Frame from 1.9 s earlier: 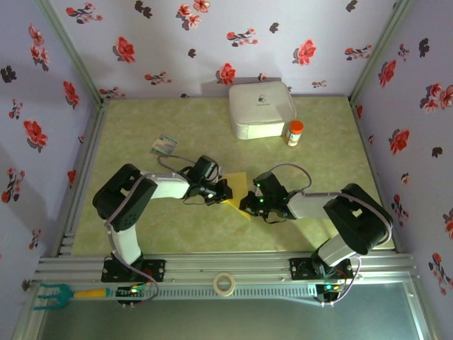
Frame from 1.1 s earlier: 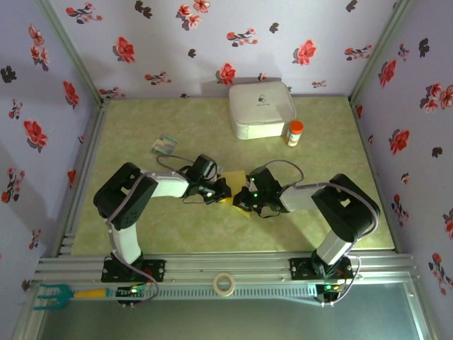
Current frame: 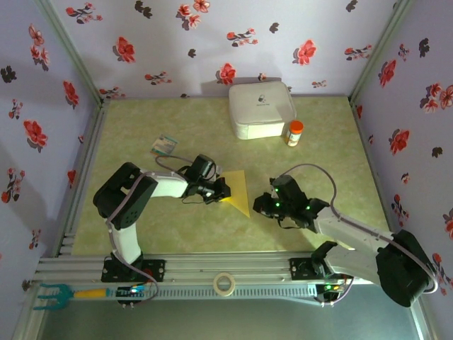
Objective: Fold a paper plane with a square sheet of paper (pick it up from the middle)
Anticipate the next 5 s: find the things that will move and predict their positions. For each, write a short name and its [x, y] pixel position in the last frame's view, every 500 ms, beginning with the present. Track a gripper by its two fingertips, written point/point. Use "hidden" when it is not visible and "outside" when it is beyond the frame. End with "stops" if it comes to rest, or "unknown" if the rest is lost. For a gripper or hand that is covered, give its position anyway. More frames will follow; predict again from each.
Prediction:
robot's left gripper: [232, 195]/[232, 195] [232, 194]/[232, 194] [232, 194]/[232, 194] [231, 194]/[231, 194] [231, 194]/[231, 194] [218, 182]/[225, 178] [219, 186]/[226, 181] [224, 185]/[225, 185] [221, 191]/[221, 191] [222, 186]/[222, 186] [222, 184]/[222, 184]
robot's right gripper: [254, 201]/[255, 201] [252, 198]/[256, 200] [247, 197]/[254, 200] [242, 192]/[250, 194] [244, 192]/[245, 192] [244, 189]/[245, 189] [245, 188]/[246, 188] [245, 188]/[246, 188] [246, 187]/[246, 188] [248, 187]/[254, 190] [242, 189]/[251, 186]

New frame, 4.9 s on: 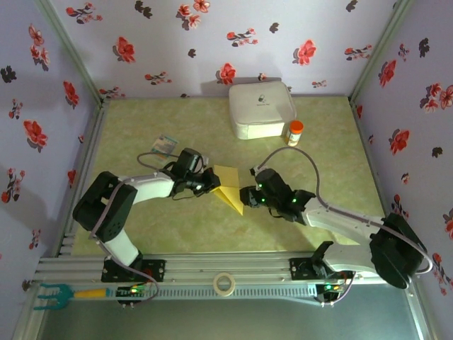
robot's left gripper: [222, 183]/[222, 183] [223, 184]/[223, 184] [224, 184]/[224, 184] [223, 185]/[224, 184] [218, 185]/[226, 180] [224, 183]/[231, 179] [228, 181]/[228, 181] stops
robot's right gripper: [242, 188]/[251, 186] [233, 197]/[241, 190] [232, 202]/[239, 194] [236, 198]/[239, 195] [241, 197]/[242, 196] [240, 197]/[241, 196] stops

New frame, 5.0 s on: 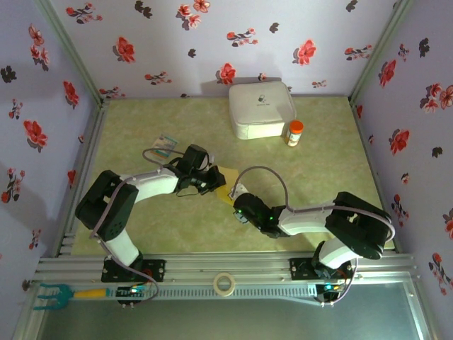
robot's left gripper: [227, 183]/[227, 182] [221, 181]/[228, 176] [219, 177]/[227, 172] [219, 177]/[226, 173] [224, 179]/[225, 178] stops

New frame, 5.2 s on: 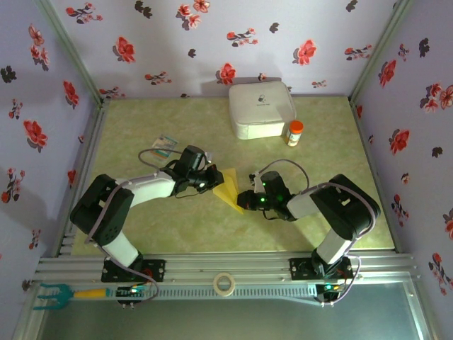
robot's left gripper: [225, 179]/[226, 179] [224, 176]/[224, 176] [222, 177]/[222, 177] [223, 177]/[223, 177] [230, 180]/[230, 180] [232, 183]/[232, 183] stops

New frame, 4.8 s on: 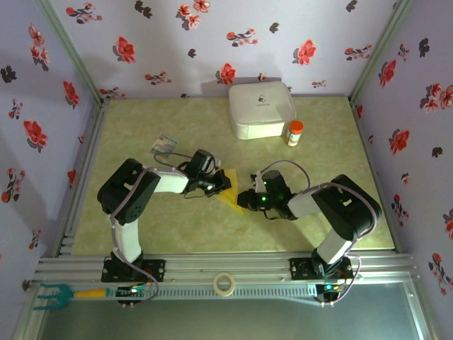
robot's right gripper: [235, 198]/[236, 198] [236, 200]/[237, 201] [237, 201]/[238, 202] [237, 202]/[239, 202] [239, 206]/[240, 206] [240, 208]/[241, 208] [241, 209]/[242, 209] [241, 210]/[242, 210] [241, 203]/[247, 204] [233, 192]/[233, 192] [228, 195]/[228, 195]

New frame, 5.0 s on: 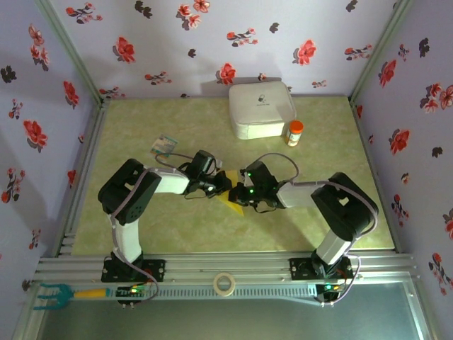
robot's right gripper: [228, 195]/[228, 195] [231, 200]/[232, 200] [228, 194]/[229, 194] [234, 200]/[234, 200] [240, 202]/[241, 202] [234, 203]/[235, 203] [238, 205]/[239, 206] [246, 211]/[246, 211] [234, 192]/[234, 192] [235, 197]/[235, 198] [240, 199]/[240, 199]

